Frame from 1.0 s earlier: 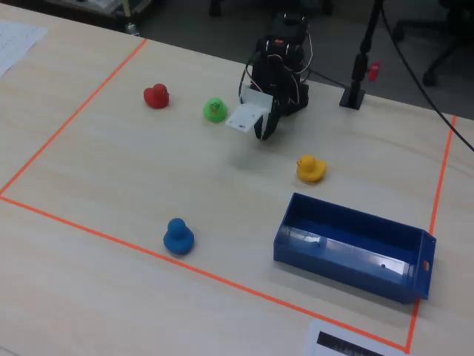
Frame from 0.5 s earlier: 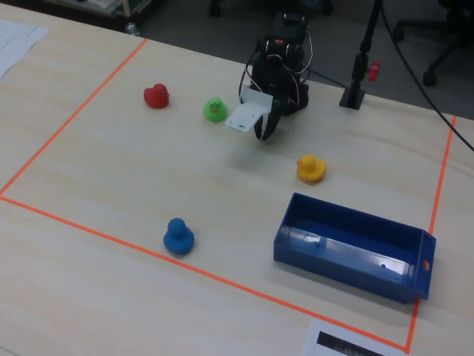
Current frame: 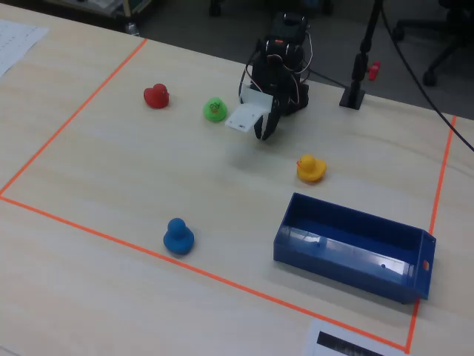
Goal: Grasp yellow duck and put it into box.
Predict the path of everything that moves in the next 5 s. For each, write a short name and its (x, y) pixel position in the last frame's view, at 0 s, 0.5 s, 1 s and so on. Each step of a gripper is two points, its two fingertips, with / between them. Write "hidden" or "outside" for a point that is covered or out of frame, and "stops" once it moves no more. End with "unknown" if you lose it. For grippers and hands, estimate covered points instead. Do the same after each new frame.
yellow rubber duck: (311, 168) (311, 168) (311, 168) (311, 168) (311, 168) (311, 168) (311, 168) (311, 168) (308, 164) (292, 145) (322, 159)
black robot gripper: (259, 139)/(264, 140) (259, 139)/(264, 140) (259, 139)/(264, 140) (259, 137)/(267, 139) (257, 128)/(278, 136) (273, 125)/(308, 133) (288, 142)/(323, 153) (292, 153)/(325, 164) (292, 158)/(316, 168) (284, 142)/(294, 149) (313, 156)/(325, 164)

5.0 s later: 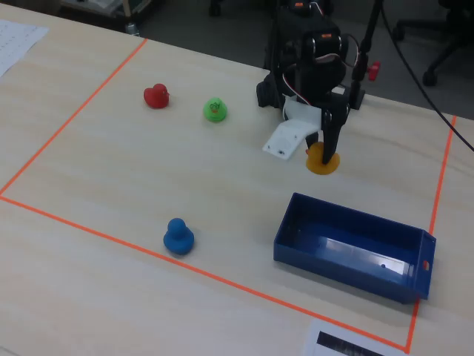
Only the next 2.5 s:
yellow rubber duck: (322, 159) (332, 204) (307, 227) (315, 236) stops
black robot gripper: (313, 156)/(325, 164) (323, 201)/(335, 209) (306, 212)/(337, 223) (267, 146)/(273, 148) (244, 119)/(249, 120) (252, 137)/(256, 139)

